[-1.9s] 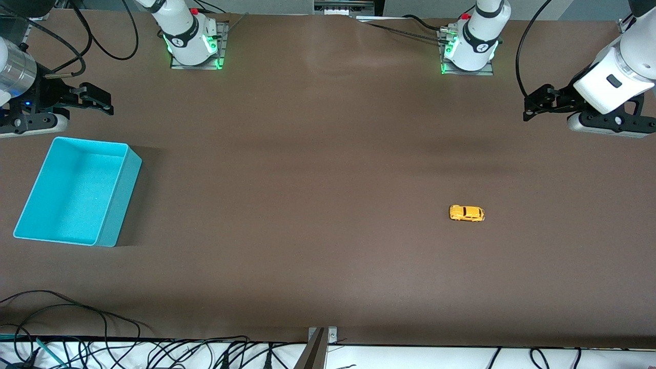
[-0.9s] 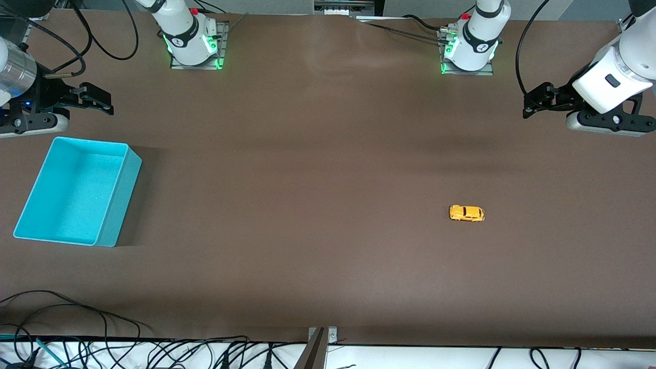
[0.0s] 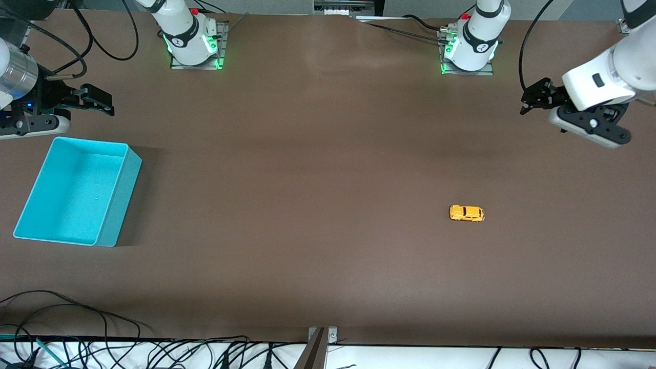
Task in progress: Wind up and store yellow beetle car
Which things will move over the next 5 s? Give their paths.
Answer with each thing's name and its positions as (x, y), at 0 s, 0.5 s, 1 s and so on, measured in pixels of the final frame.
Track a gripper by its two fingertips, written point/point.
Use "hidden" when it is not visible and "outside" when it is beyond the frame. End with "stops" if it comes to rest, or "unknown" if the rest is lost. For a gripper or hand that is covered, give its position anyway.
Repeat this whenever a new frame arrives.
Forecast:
yellow toy car: (466, 213) (466, 213) (466, 213) (466, 213) (466, 213) (466, 213) (467, 213) (467, 212) (475, 212) (492, 213) (521, 212)
robot's left gripper: (524, 111)/(561, 127) (520, 141)/(549, 166) (508, 167)/(530, 195) (488, 182)/(500, 211) (472, 192)/(477, 220) (469, 196)/(471, 223) (466, 197)/(468, 222) (466, 205)/(467, 217) (467, 205)/(468, 217) (490, 206)/(492, 218) (523, 205)/(526, 218)

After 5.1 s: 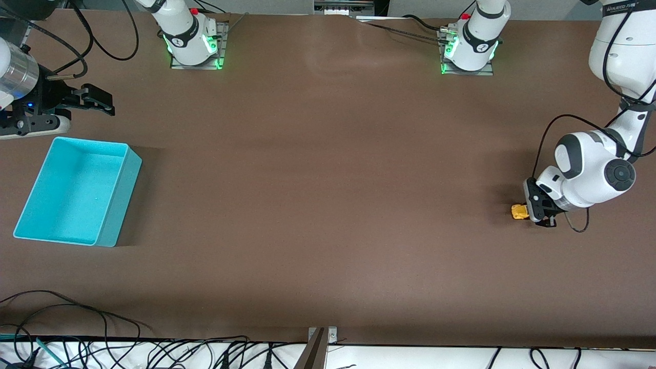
yellow toy car: (528, 212) (535, 211) (535, 211) (535, 211) (535, 211) (506, 209) (415, 203) (303, 197) (245, 195) (187, 194) (160, 193)
robot's left gripper: (528, 205)/(530, 218) (535, 205)/(537, 217) (535, 205)/(537, 217) (536, 205)/(537, 217) (536, 205)/(537, 217) (533, 202)/(535, 223) (543, 198)/(545, 226) (559, 187)/(565, 219) (570, 169)/(582, 201) (547, 155)/(566, 185) (516, 136)/(545, 161)
robot's right gripper: (71, 116)/(111, 111) (71, 116)/(111, 111) (71, 116)/(111, 111) (71, 116)/(111, 111) (71, 116)/(111, 111) (71, 116)/(111, 111) (71, 116)/(111, 111) (71, 116)/(111, 111) (71, 116)/(111, 111) (73, 116)/(113, 111) (97, 132)/(135, 125)

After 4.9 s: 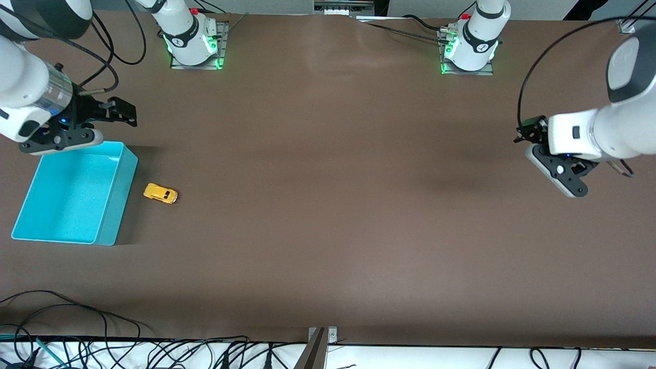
yellow toy car: (160, 193) (160, 193) (160, 193) (160, 193) (160, 193) (160, 193) (160, 193) (157, 187) (145, 175) (123, 168) (104, 169)
robot's left gripper: (519, 140)/(546, 167) (520, 129)/(557, 148) (528, 116)/(568, 122) (531, 116)/(570, 121) (518, 116)/(558, 118) stops
robot's right gripper: (93, 128)/(132, 121) (113, 161)/(148, 147) (118, 195)/(144, 171) (137, 210)/(155, 185) (145, 202)/(160, 178) (151, 205)/(164, 181) (158, 204)/(167, 185) (157, 196)/(162, 184) (147, 183)/(151, 169) (113, 176)/(114, 162) (85, 174)/(82, 161)

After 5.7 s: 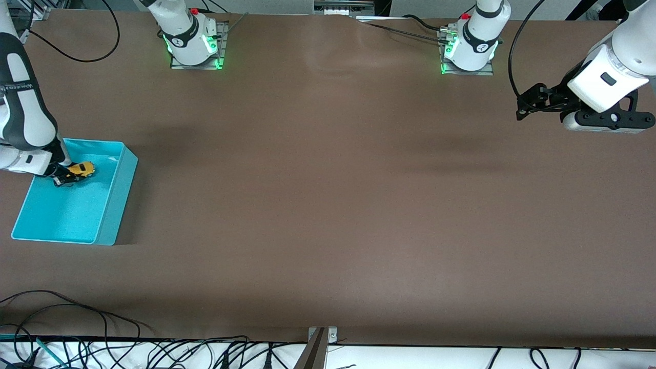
robot's right gripper: (84, 179)/(79, 168) (90, 183)/(86, 173) (82, 189)/(74, 167) (66, 182)/(61, 157) (60, 172)/(65, 141) (56, 160)/(81, 131) (64, 139)/(101, 120) (79, 132)/(117, 122) (80, 114)/(119, 107) (77, 120)/(117, 113) (70, 126)/(110, 121)

